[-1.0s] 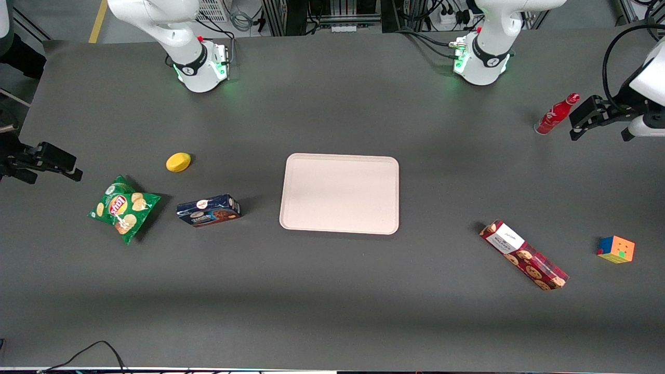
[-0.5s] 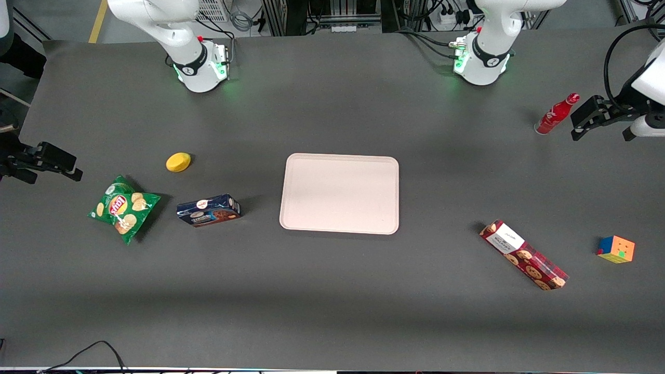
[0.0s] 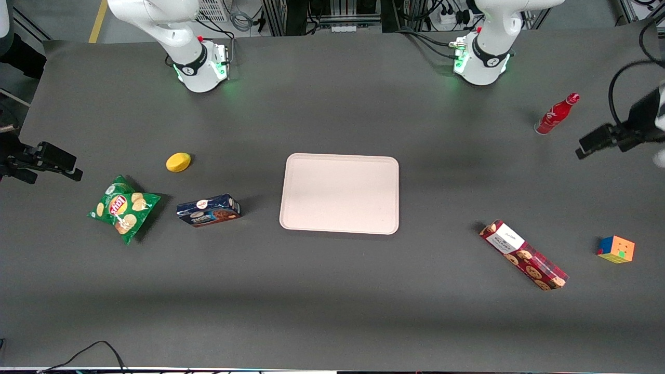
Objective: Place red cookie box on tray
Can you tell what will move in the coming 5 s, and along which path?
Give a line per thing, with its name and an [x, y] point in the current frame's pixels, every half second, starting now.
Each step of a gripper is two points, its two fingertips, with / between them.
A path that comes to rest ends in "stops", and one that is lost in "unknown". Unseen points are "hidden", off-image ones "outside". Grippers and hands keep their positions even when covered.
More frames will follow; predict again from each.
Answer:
red cookie box: [524, 256] [524, 256] [524, 256] [524, 256] [524, 256] [524, 255] [526, 250] [516, 227] [443, 177] [409, 171] [396, 183]
gripper: [578, 156]/[618, 149] [561, 209]/[590, 194] [523, 244]/[547, 228] [515, 257]/[538, 240] [517, 262]/[537, 244] [519, 258]/[530, 250] [522, 254]/[528, 250] [511, 230]/[519, 229] [437, 179]/[445, 180] [403, 172]/[410, 173] [392, 180]/[399, 180]

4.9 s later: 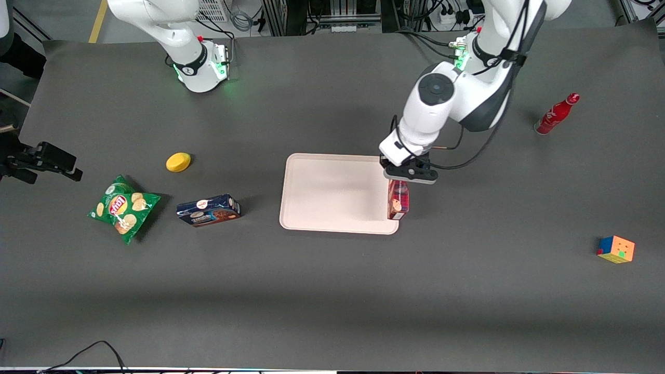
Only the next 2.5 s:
red cookie box: [398, 181] [391, 190] stops
gripper: [394, 178]/[400, 179] [387, 186]/[393, 187] [378, 186]/[384, 186] [382, 189]/[389, 189] [374, 191]/[396, 193] [394, 195]/[427, 194]

